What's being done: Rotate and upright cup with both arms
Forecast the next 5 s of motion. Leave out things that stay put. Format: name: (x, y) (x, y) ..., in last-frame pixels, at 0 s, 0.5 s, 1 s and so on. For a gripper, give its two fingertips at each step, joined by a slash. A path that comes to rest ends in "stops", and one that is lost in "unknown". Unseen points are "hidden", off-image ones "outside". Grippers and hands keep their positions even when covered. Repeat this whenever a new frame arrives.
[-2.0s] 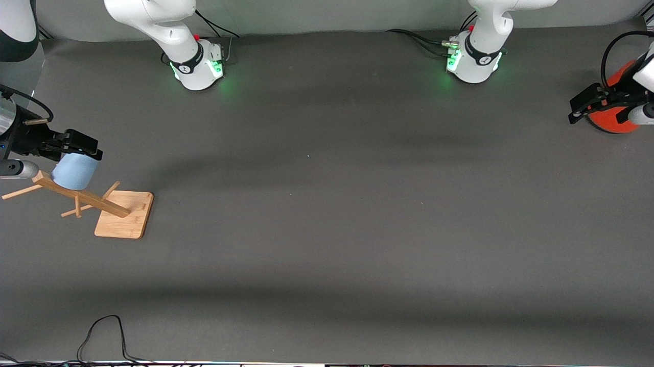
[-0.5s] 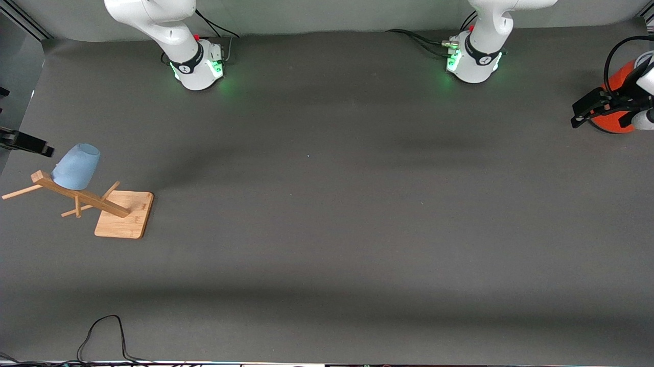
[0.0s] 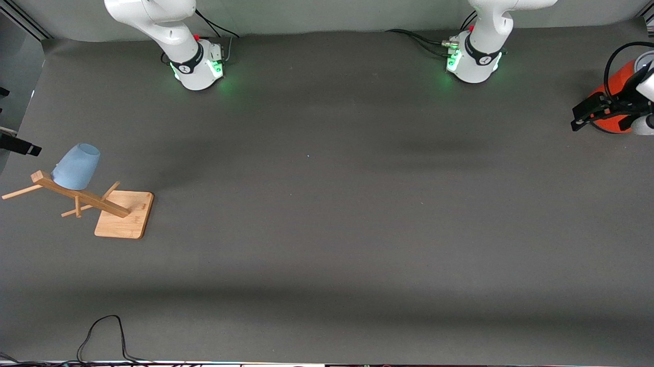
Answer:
light blue cup: (76, 166) (76, 166) (77, 166) (78, 166) (78, 165) (78, 165) (78, 163) (105, 148) (150, 131) (230, 136) (305, 142)
robot's left gripper: (575, 127)/(619, 127) (577, 132)/(622, 131) (579, 132)/(623, 131) (574, 137)/(618, 136) (573, 140)/(616, 139) (572, 142)/(616, 142) (572, 142)/(615, 143) (565, 141)/(608, 144) (558, 142)/(601, 146) (552, 151)/(593, 155) (555, 152)/(597, 156)
robot's right gripper: (5, 138)/(38, 152) (16, 135)/(39, 159) (43, 149)/(59, 173) (62, 154)/(78, 176) (69, 157)/(84, 178) (72, 159)/(84, 178) (72, 159)/(84, 177) (91, 142)/(103, 161) (144, 124)/(157, 144) (225, 118)/(232, 143) (301, 131)/(303, 155)

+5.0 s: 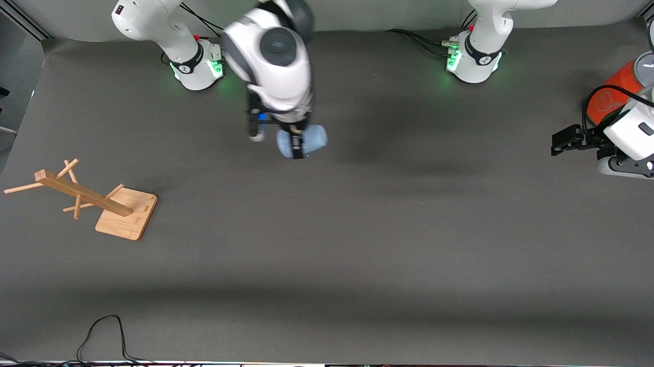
light blue cup: (302, 141) (326, 156) (343, 167) (349, 171) (351, 172) (350, 171) (350, 170) (351, 165) (352, 160) stops
robot's left gripper: (555, 152)/(597, 156) (554, 152)/(596, 156) (549, 152)/(591, 157) (545, 152)/(586, 158) (544, 153)/(585, 158) (545, 153)/(585, 158) (550, 155)/(593, 158) (540, 167)/(581, 165) (492, 146)/(533, 141) (400, 129)/(436, 118) (340, 138)/(368, 127)
robot's right gripper: (296, 130)/(298, 155) (330, 151)/(329, 172) (342, 158)/(340, 178) (346, 162)/(344, 181) (346, 160)/(343, 183) (350, 157)/(349, 181) (306, 133)/(311, 163) (193, 121)/(219, 150) (114, 126)/(151, 140) (85, 143)/(122, 152) (72, 151)/(107, 158)

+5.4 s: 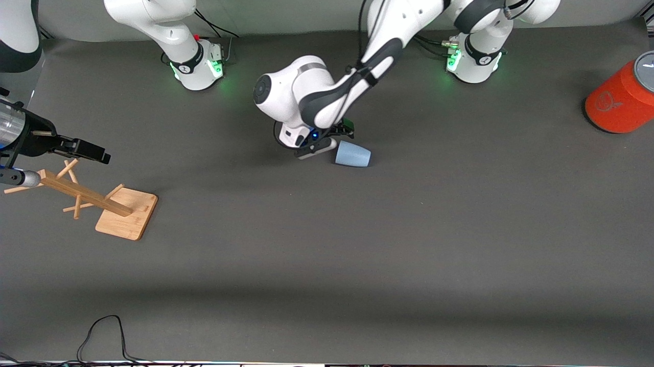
light blue cup: (353, 155) (354, 157) (352, 159) (346, 163) (340, 170) stops
robot's left gripper: (328, 144)/(352, 136) (336, 145)/(348, 141) (353, 150)/(355, 149) (346, 149)/(348, 148) (350, 166)/(352, 166) (342, 165)/(346, 164) (334, 159)/(357, 155) (359, 175)/(391, 168) (457, 192)/(493, 182) (512, 185)/(551, 178) (569, 167)/(612, 161)

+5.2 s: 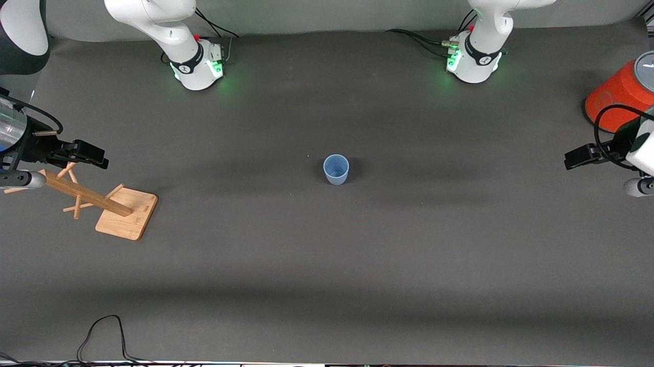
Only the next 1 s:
robot's left gripper: (569, 164)/(613, 158) (574, 152)/(620, 152) (572, 151)/(619, 153)

